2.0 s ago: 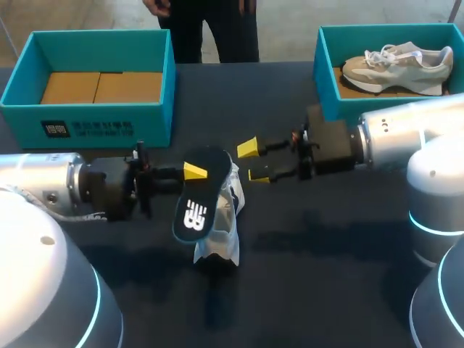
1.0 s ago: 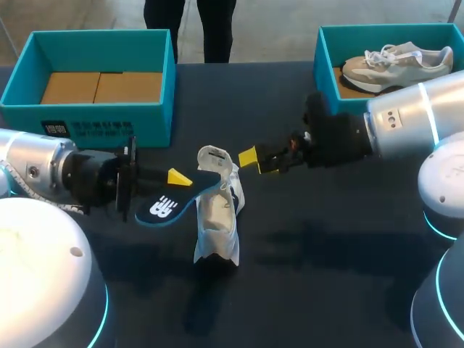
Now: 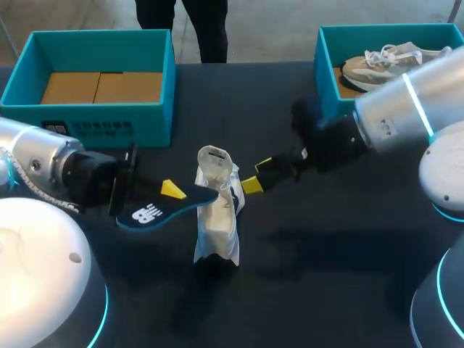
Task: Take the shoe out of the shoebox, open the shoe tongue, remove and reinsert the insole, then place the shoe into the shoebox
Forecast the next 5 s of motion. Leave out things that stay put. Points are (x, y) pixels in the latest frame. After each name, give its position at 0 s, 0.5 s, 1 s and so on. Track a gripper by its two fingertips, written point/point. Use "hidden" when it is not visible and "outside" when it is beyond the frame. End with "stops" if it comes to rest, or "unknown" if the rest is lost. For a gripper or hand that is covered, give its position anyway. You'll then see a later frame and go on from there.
black insole with white logo: (164, 204) (161, 205) (162, 207) (161, 210) (160, 214) (158, 219) (157, 222) (160, 221) (167, 220) (178, 219) (185, 220)
robot's left gripper: (183, 200)/(182, 204) (180, 200)/(179, 204) (180, 203)/(179, 206) (179, 207)/(179, 210) (176, 210)/(175, 213) (174, 215)/(174, 218) (173, 218)/(173, 221) (174, 216)/(174, 219) (182, 215)/(181, 218) (197, 215)/(197, 218) (197, 217)/(197, 220)
robot's right gripper: (244, 188)/(257, 172) (247, 189)/(259, 167) (249, 212)/(258, 175) (239, 213)/(249, 175) (240, 217)/(244, 176) (246, 218)/(244, 178) (245, 220)/(244, 179) (251, 222)/(251, 181) (267, 226)/(264, 186) stops

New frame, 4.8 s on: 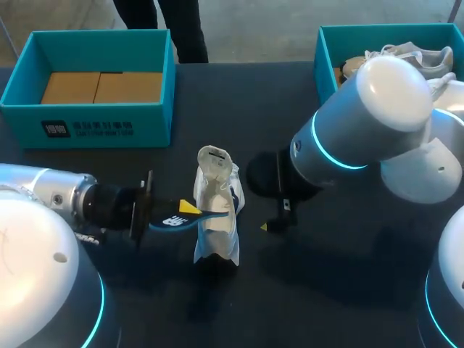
black insole with white logo: (184, 218) (187, 223) (188, 223) (193, 220) (198, 219) (200, 218) (204, 217) (207, 216) (209, 214) stops
robot's left gripper: (200, 215)/(199, 218) (201, 220)/(201, 223) (202, 220)/(202, 222) (206, 217)/(205, 220) (209, 217)/(209, 219) (209, 216)/(209, 219) (211, 215)/(211, 217) (211, 214)/(211, 217) (209, 213)/(209, 216) (213, 212)/(213, 214) (211, 203)/(211, 220)

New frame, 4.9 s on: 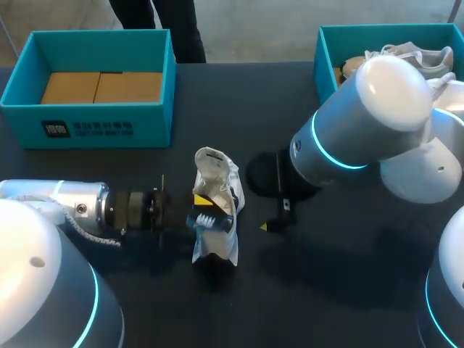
black insole with white logo: (212, 212) (211, 212) (213, 208) (214, 204) (215, 205) (215, 204) (217, 202) stops
robot's left gripper: (212, 206)/(211, 216) (210, 204)/(209, 219) (207, 216)/(207, 219) (208, 213)/(208, 215) (210, 212)/(209, 219) (210, 210)/(209, 220) (214, 215)/(214, 217) (214, 214)/(213, 216) (214, 210)/(211, 223) (213, 215)/(213, 217) (213, 210)/(213, 212)

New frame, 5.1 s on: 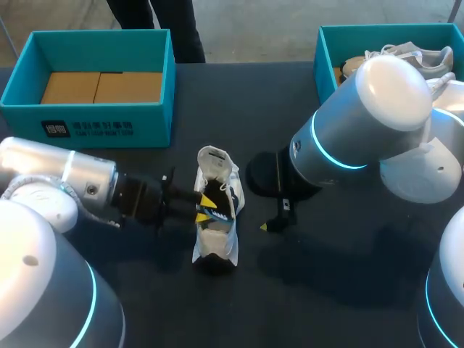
robot's left gripper: (215, 208)/(213, 215) (213, 217)/(213, 219) (214, 215)/(214, 217) (213, 209)/(210, 217) (207, 214)/(205, 221) (209, 222)/(209, 223) (211, 212)/(207, 226) (207, 196)/(199, 222) (196, 209)/(195, 210) (191, 202)/(191, 203) (192, 200)/(192, 201)
robot's right gripper: (265, 225)/(263, 185) (265, 225)/(263, 185) (265, 225)/(263, 185) (265, 225)/(263, 185) (265, 225)/(263, 185) (265, 225)/(263, 185) (265, 225)/(263, 185) (265, 225)/(263, 185) (265, 225)/(263, 185) (265, 225)/(263, 185) (274, 207)/(273, 169)

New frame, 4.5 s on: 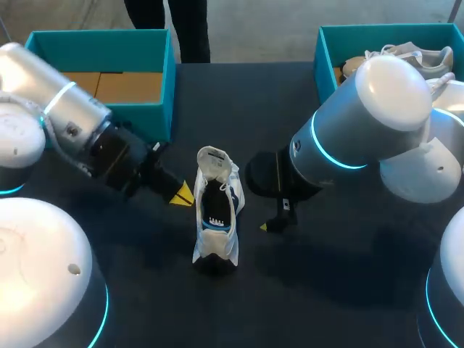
robot's left gripper: (191, 202)/(191, 203) (192, 200)/(192, 201) (193, 200)/(192, 201) (192, 200)/(192, 201) (191, 201)/(190, 201) (193, 187)/(192, 188) (199, 190)/(198, 191) (207, 195)/(206, 195) (210, 198)/(209, 198) (209, 206)/(208, 206) (211, 206)/(210, 206)
robot's right gripper: (265, 225)/(263, 185) (274, 207)/(273, 169) (305, 181)/(303, 143) (315, 157)/(313, 117) (318, 159)/(316, 118) stops

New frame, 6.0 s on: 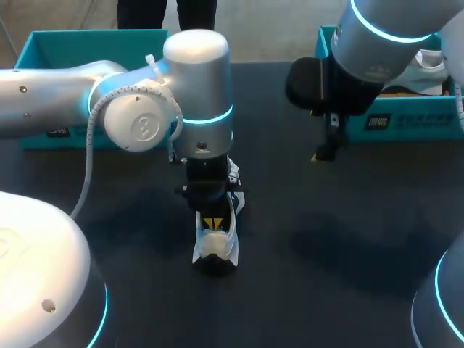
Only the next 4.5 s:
robot's left gripper: (214, 225)/(213, 225) (216, 227)/(216, 227) (217, 238)/(216, 238) (218, 240)/(217, 240) (219, 238)/(218, 238) (214, 233)/(213, 233) (222, 213)/(221, 213) (218, 201)/(217, 201) (228, 202)/(200, 201) (234, 198)/(195, 198)

